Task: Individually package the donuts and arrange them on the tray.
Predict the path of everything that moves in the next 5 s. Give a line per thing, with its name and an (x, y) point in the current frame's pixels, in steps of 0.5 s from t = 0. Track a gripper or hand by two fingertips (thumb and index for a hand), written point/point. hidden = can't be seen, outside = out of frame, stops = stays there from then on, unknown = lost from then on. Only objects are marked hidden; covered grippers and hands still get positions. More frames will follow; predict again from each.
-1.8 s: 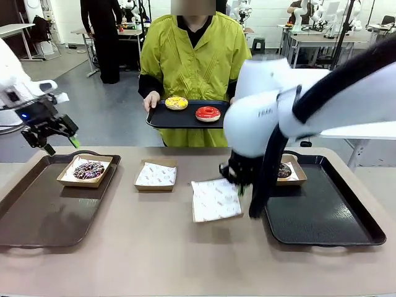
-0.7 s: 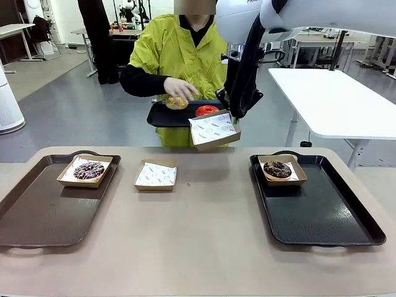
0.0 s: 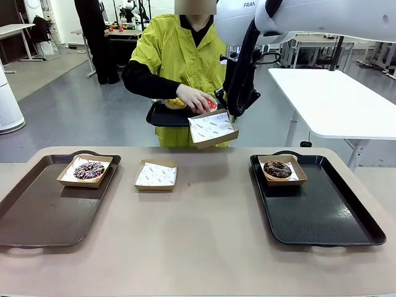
paper-lined cardboard box: (213, 129) (213, 128) (213, 129) (213, 130) (225, 131) (254, 133) (283, 141) (309, 175) (309, 180) stops
red glazed donut: (205, 106) (200, 82) (204, 100) (207, 119) (221, 131) (249, 133) (276, 142) (303, 176) (303, 183) stops
yellow sprinkled donut: (175, 103) (177, 103) (176, 105) (176, 106) (173, 107) (168, 108) (165, 108) (169, 106) (176, 103) (179, 103) (179, 103)
small black tray: (191, 113) (192, 114) (192, 115) (191, 116) (189, 117) (184, 118) (182, 118) (186, 116) (193, 113) stops
hand on the left: (204, 105)/(217, 103) (194, 79)/(207, 75) (180, 86)/(192, 82) (167, 92)/(176, 88) (155, 99)/(161, 96) (146, 107)/(147, 109) (140, 113)/(136, 118) (144, 111)/(140, 116) (151, 108)/(148, 113) (154, 107)/(151, 112) (155, 107)/(152, 112)
hand on the right: (231, 106)/(233, 111) (232, 106)/(235, 112) (231, 108)/(234, 113) (231, 109)/(234, 114) (229, 110)/(232, 116) (225, 112)/(229, 117) (224, 113)/(227, 118) (228, 111)/(232, 116) (235, 110)/(238, 114) (238, 110)/(241, 114) (238, 110)/(242, 116)
robot's left gripper: outside outside outside outside outside (7, 112)/(3, 141) (65, 95)/(46, 116) (114, 131)/(89, 140) (131, 153)/(105, 156) (141, 163)/(116, 162) (146, 164)/(121, 164)
robot's right gripper: (234, 121)/(233, 121) (234, 121)/(234, 121) (234, 121)/(234, 121) (234, 121)/(234, 121) (234, 121)/(234, 121) (252, 120)/(252, 120) (311, 133)/(311, 133) (332, 165)/(331, 165) (330, 173)/(330, 173) stops

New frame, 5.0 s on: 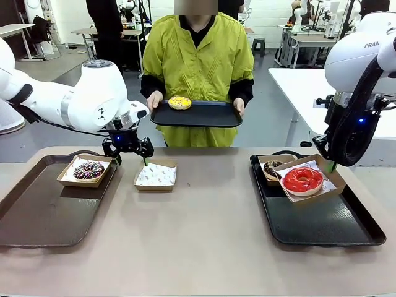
paper-lined cardboard box: (309, 179) (309, 179) (305, 194) (303, 201) (302, 207) (301, 212) stops
paper-lined cardboard box: (156, 175) (156, 175) (156, 175) (156, 175) (156, 175) (156, 175) (155, 175) (155, 166) (156, 143) (156, 128) (157, 124)
red glazed donut: (303, 181) (303, 181) (298, 195) (297, 202) (296, 208) (295, 212) stops
hand on the left: (155, 107)/(152, 112) (155, 107)/(152, 113) (155, 107)/(152, 113) (156, 107)/(152, 112) (156, 107)/(153, 112) (156, 106)/(153, 112) (155, 106)/(152, 111) (154, 106)/(151, 111) (154, 106)/(151, 110) (164, 99)/(167, 96) (178, 102)/(186, 100)
robot's left gripper: (146, 164)/(121, 164) (145, 164)/(120, 163) (145, 166)/(120, 166) (146, 168)/(122, 168) (142, 172)/(134, 172) (139, 172)/(139, 172) (139, 171)/(139, 171) (139, 168)/(139, 168) (137, 136)/(137, 136) (138, 119)/(137, 119) (139, 118)/(139, 118)
robot's right gripper: (330, 171)/(330, 171) (330, 171)/(330, 171) (326, 185)/(326, 185) (322, 196)/(321, 196) (333, 198)/(308, 196) (336, 197)/(305, 194) (336, 197)/(304, 194) (332, 192)/(302, 186) (364, 162)/(354, 139) outside (386, 191)/(390, 163)

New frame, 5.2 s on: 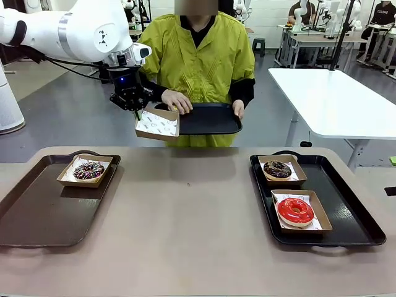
paper-lined cardboard box: (157, 124) (157, 125) (158, 126) (157, 127) (157, 127) (124, 133) (60, 160) (48, 165) (46, 170) (37, 191) (32, 205)
yellow sprinkled donut: (178, 106) (173, 101) (163, 116) (159, 127) (160, 128) (129, 136) (68, 163) (55, 168) (54, 173) (44, 193) (37, 206)
small black tray: (197, 119) (196, 117) (197, 119) (195, 120) (188, 120) (182, 119) (182, 118) (198, 116) (227, 107) (251, 98) (270, 95)
hand on the left: (183, 107)/(192, 109) (180, 100)/(189, 101) (172, 114)/(180, 117) (163, 119)/(168, 125) (151, 112)/(151, 119) (142, 113)/(138, 118) (141, 114)/(137, 119) (157, 115)/(155, 122) (195, 110)/(196, 117) (231, 104)/(233, 110) (270, 103)/(273, 108)
hand on the right: (236, 114)/(241, 119) (236, 114)/(240, 119) (236, 114)/(240, 119) (234, 114)/(238, 119) (228, 116)/(232, 121) (223, 115)/(227, 120) (222, 113)/(227, 118) (230, 106)/(237, 112) (248, 94)/(257, 98) (257, 85)/(267, 87) (263, 82)/(272, 82)
robot's left gripper: (139, 118)/(139, 118) (139, 118)/(139, 118) (139, 118)/(139, 118) (139, 118)/(139, 118) (139, 118)/(139, 118) (111, 123)/(111, 123) (39, 149)/(39, 149) (28, 153)/(27, 153) (27, 156)/(27, 156) (20, 178)/(20, 178) (12, 193)/(12, 193)

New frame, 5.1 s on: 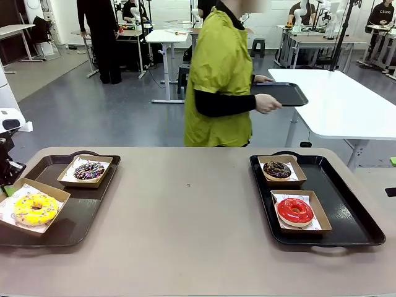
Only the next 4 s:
paper-lined cardboard box: (31, 207) (30, 208) (35, 210) (37, 215) stops
yellow sprinkled donut: (36, 209) (37, 210) (43, 212) (43, 216) stops
small black tray: (274, 94) (301, 94) (321, 97) (334, 107) (335, 109) stops
hand on the left: (277, 103)/(281, 108) (312, 105)/(316, 109) (330, 106)/(334, 110) (338, 114)/(344, 119) (334, 115)/(343, 121) (330, 116)/(342, 123) stops
hand on the right: (264, 81)/(273, 81) (282, 82)/(287, 79) (296, 85)/(302, 85) (311, 95)/(317, 92) stops
robot's left gripper: (10, 194)/(9, 194) (9, 196)/(9, 196) (21, 199)/(12, 199) (27, 197)/(6, 196) (32, 194)/outside (29, 164)/(6, 172) outside outside outside

